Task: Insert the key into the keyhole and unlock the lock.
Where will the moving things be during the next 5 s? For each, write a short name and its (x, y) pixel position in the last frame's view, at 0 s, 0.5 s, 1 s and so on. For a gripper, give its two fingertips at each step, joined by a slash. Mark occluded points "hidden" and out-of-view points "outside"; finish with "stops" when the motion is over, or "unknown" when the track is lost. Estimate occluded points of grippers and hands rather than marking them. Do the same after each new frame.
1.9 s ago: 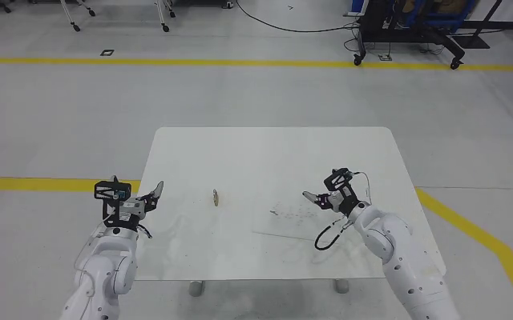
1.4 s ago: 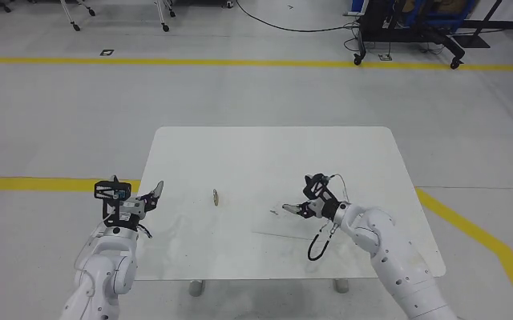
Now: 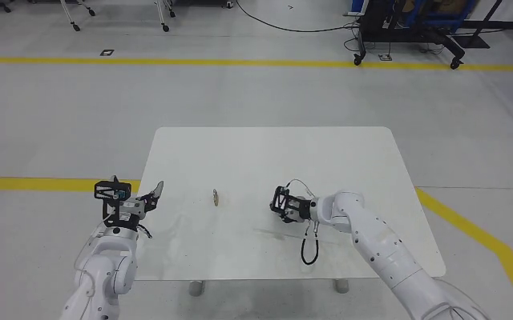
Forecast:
small silver key: hidden hidden (274, 204) (276, 200) (276, 198) (277, 195) (284, 193) (281, 192) (286, 166) (273, 167) (261, 169)
robot's left gripper: (116, 178)/(167, 184) (116, 178)/(167, 184) (143, 158)/(195, 178) (226, 150)/(256, 186) (243, 158)/(264, 194) (248, 161)/(267, 197) (241, 149)/(268, 181) (215, 134)/(252, 165) (202, 136)/(243, 159) (218, 148)/(250, 162) (237, 157)/(243, 156)
robot's right gripper: (271, 209)/(271, 209) (274, 202)/(274, 202) (275, 200)/(275, 200) (275, 200)/(276, 199) (275, 197)/(275, 196) (274, 194)/(274, 194) (282, 191)/(282, 190) (280, 190)/(280, 190) (289, 160)/(290, 160) (280, 165)/(280, 165) (264, 162)/(264, 162)

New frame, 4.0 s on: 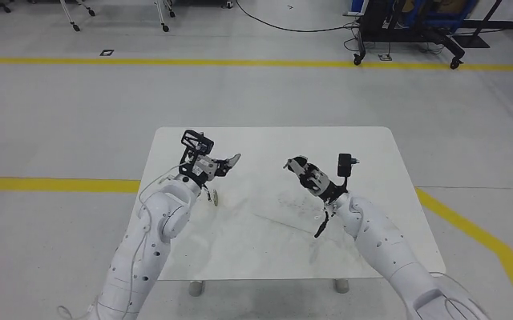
small silver key: (286, 166) (273, 167) (261, 169) (258, 166) (259, 165) (258, 163) (259, 163) (258, 164) (258, 167) (262, 179) (267, 191)
robot's left gripper: (202, 136)/(243, 159) (218, 148)/(250, 162) (237, 157)/(243, 156) (251, 163)/(257, 164) (259, 169)/(261, 169) (257, 165)/(257, 165) (253, 162)/(257, 163) (256, 163)/(256, 163) (255, 162)/(255, 162) (249, 154)/(249, 154) (261, 189)/(262, 189)
robot's right gripper: (289, 160)/(290, 160) (280, 165)/(280, 165) (264, 162)/(264, 162) (263, 158)/(263, 158) (262, 159)/(262, 159) (261, 162)/(261, 162) (264, 162)/(264, 162) (262, 163)/(262, 163) (267, 165)/(261, 164) (281, 168)/(266, 164) (290, 184)/(281, 187)

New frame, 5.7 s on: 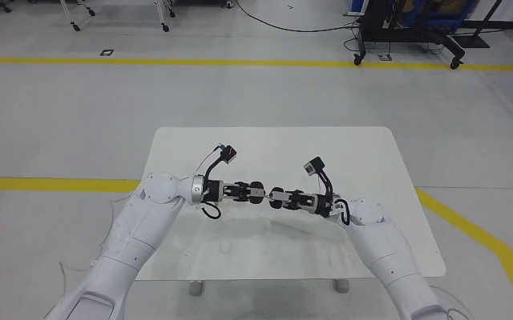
small silver key: (269, 196) (270, 198) (281, 188) (292, 178) (292, 178) (292, 178) (292, 178) (289, 179) (285, 180) (277, 179) (255, 168)
brass padlock: hidden hidden hidden (216, 198) hidden hidden hidden hidden hidden (234, 172) (239, 179)
robot's left gripper: (266, 193)/(266, 193) (266, 193)/(266, 193) (239, 172)/(253, 172) (205, 153)/(239, 160) (199, 187)/(234, 208) (209, 191)/(227, 200) (211, 193)/(223, 199) (218, 198)/(218, 198) (230, 174)/(230, 174) (237, 169)/(237, 169) (237, 172)/(237, 172)
robot's right gripper: (272, 194)/(269, 196) (269, 197)/(269, 197) (294, 178)/(294, 178) (294, 178)/(294, 178) (294, 178)/(294, 178) (294, 178)/(294, 178) (294, 178)/(294, 178) (294, 178)/(294, 178) (294, 178)/(294, 178) (279, 177)/(279, 177) (253, 172)/(253, 172)

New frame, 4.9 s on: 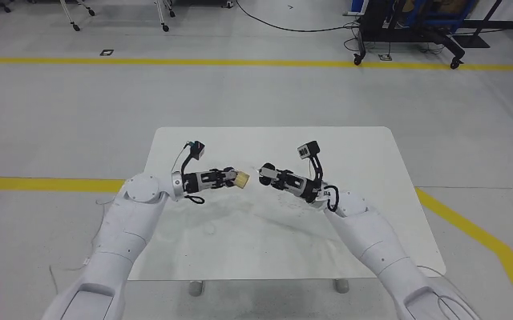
small silver key: (257, 170) (248, 162) (241, 170) (244, 168) (253, 168) (258, 170) (255, 170) (250, 168) (250, 167) (252, 164) (252, 160)
brass padlock: (239, 178) (239, 179) (236, 183) (236, 181) (240, 176) (242, 165) (242, 156) stops
robot's left gripper: (238, 174)/(239, 174) (239, 175)/(239, 175) (242, 176)/(242, 176) (240, 175)/(240, 175) (244, 171)/(244, 171) (247, 155)/(247, 154) (243, 147)/(243, 147) (247, 151)/(248, 150) stops
robot's right gripper: (260, 170)/(259, 170) (250, 162)/(250, 162) (244, 169)/(243, 169) (246, 169)/(246, 169) (258, 169)/(258, 169) (260, 171)/(260, 171) (254, 170)/(254, 170) (251, 168)/(251, 168) (252, 166)/(252, 166) (252, 164)/(252, 165) (256, 158)/(256, 158)

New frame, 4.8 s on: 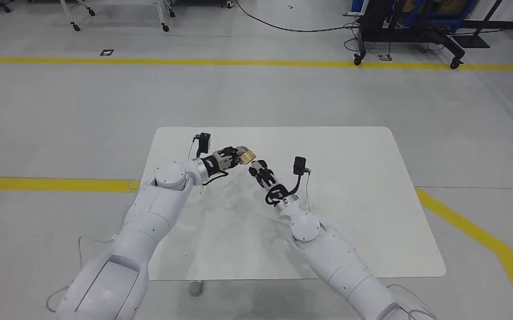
small silver key: (252, 162) (252, 158) (252, 158) (252, 158) (249, 160) (247, 161) (248, 161) (249, 162) (253, 170) (256, 179) (267, 192)
brass padlock: (246, 155) (246, 154) (245, 152) (246, 153) (244, 152) (243, 152) (244, 153) (245, 154) (249, 160) (253, 167) (262, 182)
robot's left gripper: (248, 150)/(248, 149) (247, 149)/(247, 148) (246, 147)/(246, 147) (248, 147)/(248, 147) (247, 147)/(247, 147) (247, 147)/(247, 147) (249, 148)/(249, 148) (250, 148)/(250, 148) (251, 148)/(251, 148) (258, 159)/(259, 159) (270, 192)/(270, 192)
robot's right gripper: (253, 161)/(253, 161) (254, 153)/(257, 161) (260, 151)/(257, 169) (260, 154)/(256, 161) (256, 158)/(256, 158) (252, 160)/(248, 168) (252, 159)/(251, 161) (251, 159)/(250, 159) (257, 157)/(256, 158) (286, 145)/(270, 163) (306, 144)/(287, 161)

